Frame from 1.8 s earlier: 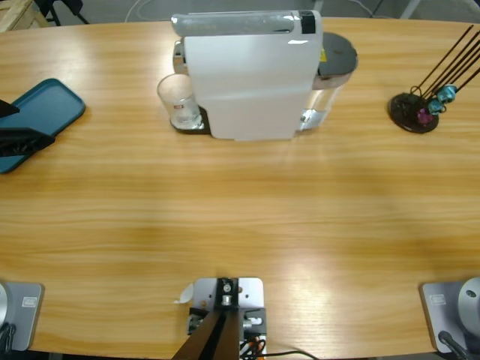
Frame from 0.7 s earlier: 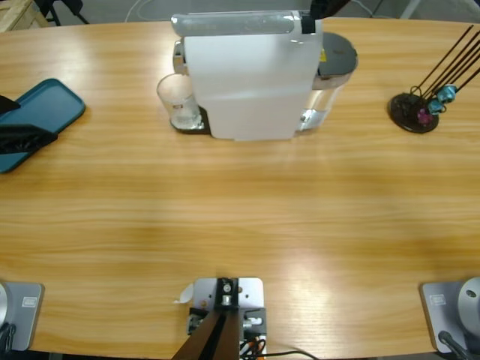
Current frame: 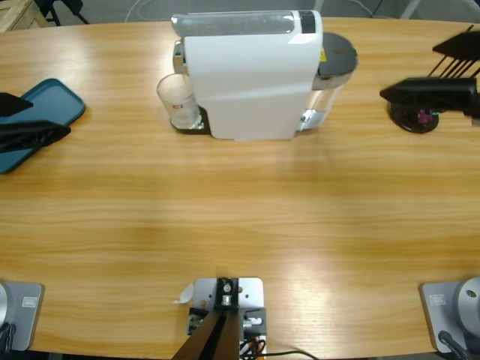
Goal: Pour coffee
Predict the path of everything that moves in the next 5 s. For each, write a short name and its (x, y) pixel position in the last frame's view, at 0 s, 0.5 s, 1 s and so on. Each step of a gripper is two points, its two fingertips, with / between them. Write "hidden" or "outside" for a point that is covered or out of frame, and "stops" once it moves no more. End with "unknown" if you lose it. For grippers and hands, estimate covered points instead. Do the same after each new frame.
robot's left gripper: (12, 107)/(45, 135) (16, 115)/(46, 152) (27, 121)/(53, 165) (26, 119)/(53, 165) (22, 115)/(52, 161) (22, 115)/(52, 161) (22, 115)/(52, 161) (25, 116)/(55, 162) (28, 117)/(58, 162) (32, 119)/(61, 163) (41, 110)/(73, 150)
robot's right gripper: (405, 97)/(455, 53) (419, 167)/(459, 117) (410, 165)/(451, 117) (407, 166)/(447, 119) (407, 166)/(447, 118) (406, 166)/(447, 118) (406, 166)/(447, 119) (405, 166)/(446, 119) (401, 168)/(441, 121) stops

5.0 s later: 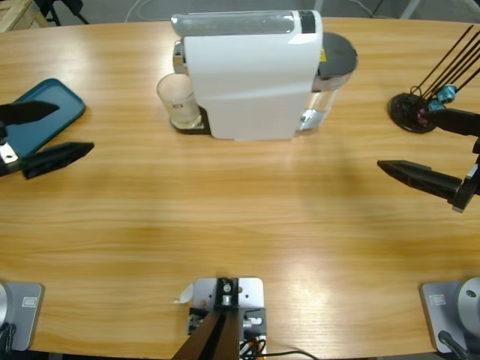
clear glass cup: (179, 101) (179, 101) (179, 101) (179, 101) (180, 101) (169, 98) (116, 83) (63, 78) (22, 104) stops
robot's left gripper: (41, 110)/(73, 150) (120, 88)/(151, 117) (146, 88)/(174, 116) (159, 84)/(186, 108) (171, 90)/(186, 103) (171, 91)/(184, 103) (158, 100)/(170, 112) (38, 78)/(58, 80) outside/(18, 95) (11, 117)/(47, 105) outside/(12, 99)
robot's right gripper: (400, 168)/(440, 121) (399, 168)/(439, 121) (396, 169)/(436, 123) (395, 169)/(435, 123) (390, 171)/(429, 126) (389, 172)/(427, 127) (388, 172)/(427, 127) (388, 172)/(426, 128) (386, 175)/(424, 129) stops

